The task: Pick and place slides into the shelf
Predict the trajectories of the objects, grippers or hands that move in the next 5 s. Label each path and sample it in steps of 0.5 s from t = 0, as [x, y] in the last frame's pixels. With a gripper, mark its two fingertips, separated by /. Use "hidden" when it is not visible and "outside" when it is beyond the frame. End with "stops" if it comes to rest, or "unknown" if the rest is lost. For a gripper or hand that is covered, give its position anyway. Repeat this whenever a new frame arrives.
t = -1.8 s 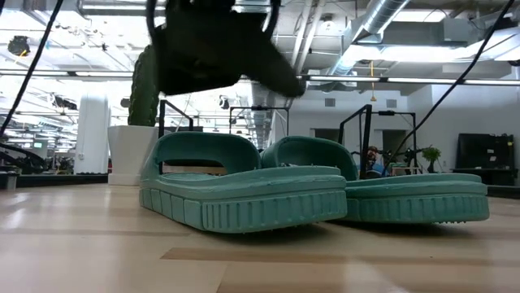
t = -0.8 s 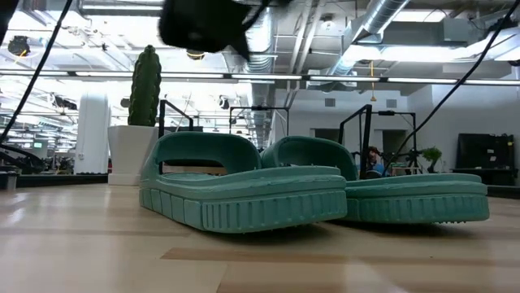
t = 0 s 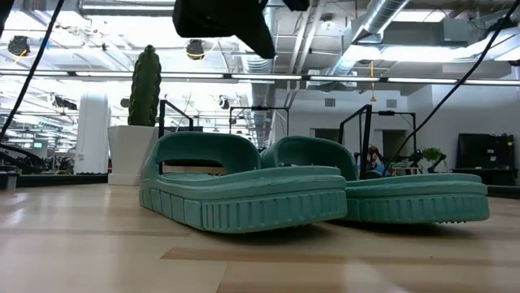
green slide sandal: [237, 186] [237, 186] [237, 186] [237, 190] [238, 186] [239, 188] [239, 190] [239, 190] [239, 190] [220, 187] [148, 176]
robot's left gripper: [275, 53]/[303, 14] [290, 56]/[322, 19] [286, 77]/[326, 32] [257, 178]/[309, 144] [316, 88]/[357, 45] [294, 118]/[321, 98] [283, 217]/[317, 212] [276, 272]/[310, 282] [283, 277]/[296, 282] [256, 248]/[257, 248] [83, 168]/[83, 168]

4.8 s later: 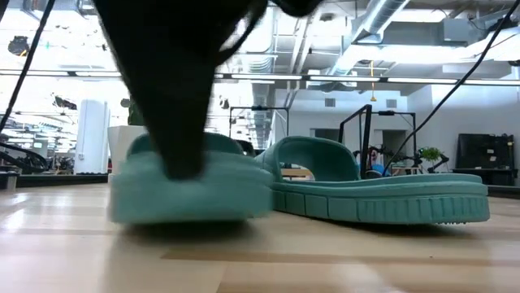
green slide sandal: [192, 181] [81, 168] [77, 135] [72, 101] [100, 73] [160, 66] [210, 36] [266, 34] [277, 29] [275, 52] [238, 123]
robot's left gripper: [174, 176]/[174, 176] outside outside outside outside outside outside outside outside outside outside
robot's right gripper: outside outside outside outside outside outside outside outside outside [494, 18]/[494, 18] [451, 81]/[451, 81]

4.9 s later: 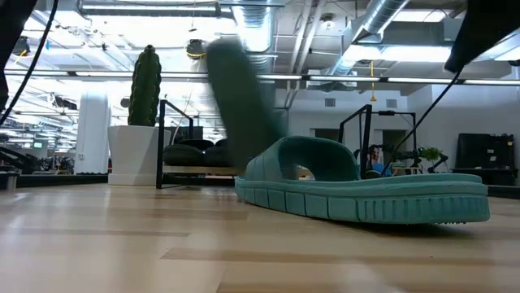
green slide sandal: [247, 112] [200, 167] [199, 167] [198, 167] [198, 167] [198, 167] [198, 166] [197, 162] [198, 164] [186, 159] [195, 94]
green slide sandal: [357, 185] [361, 180] [361, 180] [361, 180] [361, 180] [361, 180] [361, 180] [361, 180] [361, 180] [366, 181] [370, 183]
robot's left gripper: outside outside [232, 30]/[229, 29] [229, 95]/[227, 98] [216, 120]/[212, 126] [224, 123]/[221, 130] [211, 145]/[208, 153] [227, 145]/[227, 152] [222, 157]/[222, 157] [213, 157]/[213, 157] [222, 107]/[222, 107]
robot's right gripper: [450, 72]/[450, 72] [488, 95]/[488, 95] outside outside outside outside outside outside stops

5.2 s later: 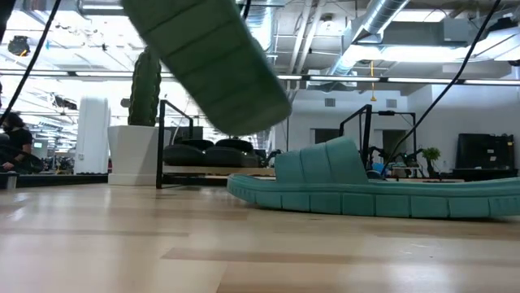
green slide sandal: [207, 53] [251, 50] [269, 67] [266, 78] [275, 85] [275, 104] [274, 122] [275, 142] [272, 147] [273, 151] [275, 151]
robot's left gripper: [237, 73]/[237, 73] [262, 60]/[263, 60] [274, 71]/[274, 71] [273, 79]/[273, 79] [277, 83]/[277, 83] [277, 121]/[277, 121] [273, 125]/[273, 125] [273, 135]/[273, 135] [271, 140]/[271, 140] [271, 140]/[274, 144] [268, 135]/[273, 144]
robot's right gripper: outside outside outside [480, 101]/[480, 101] [444, 112]/[444, 112] [459, 121]/[459, 121] [463, 124]/[463, 124] [462, 124]/[462, 124] [465, 125]/[465, 125] [465, 125]/[465, 125] [472, 124]/[472, 124]

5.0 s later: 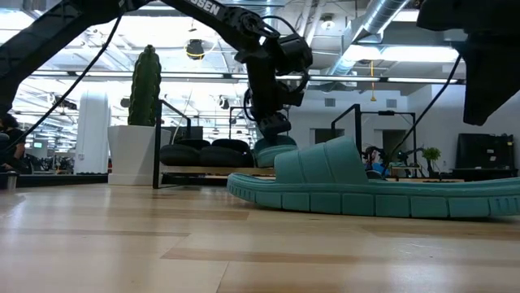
robot's left gripper: [268, 135]/[273, 144] [261, 133]/[264, 143] [257, 134]/[259, 144] [260, 121]/[261, 131] [248, 83]/[249, 84] [197, 15]/[204, 7] [161, 26]/[172, 5] [127, 32]/[139, 12] [106, 31]/[115, 16] [99, 31]/[106, 19] [95, 33]/[102, 23]
robot's right gripper: [472, 124]/[472, 124] [476, 124]/[476, 124] [476, 124]/[476, 124] [476, 124]/[476, 124] [510, 115]/[510, 115] [473, 74]/[473, 74] [427, 105]/[427, 105] [394, 94]/[394, 94] [326, 117]/[327, 119] [313, 86]/[329, 117] [331, 112]/[350, 139]

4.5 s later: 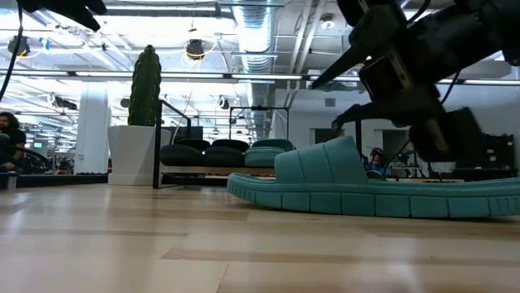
green slide sandal: [370, 184] [372, 184] [373, 184] [373, 184] [364, 182] [356, 181] [299, 126] [281, 52] [293, 32] [297, 62] [299, 72]
robot's left gripper: [99, 31]/[106, 19] [95, 33]/[102, 23] [94, 32]/[100, 22] [95, 31]/[101, 19] [95, 32]/[101, 19] [95, 31]/[102, 18] [96, 31]/[101, 18] [93, 34]/[94, 28] [85, 38]/[81, 32] [64, 45]/[48, 40] [63, 45]/[38, 43]
robot's right gripper: [313, 86]/[329, 117] [331, 112]/[350, 139] [364, 59]/[374, 83] [490, 118]/[510, 131] [496, 180]/outside [514, 209]/outside [419, 118]/[420, 119] [361, 55]/[361, 55] [327, 54]/[327, 55] [300, 86]/[300, 86] [306, 97]/[306, 98]

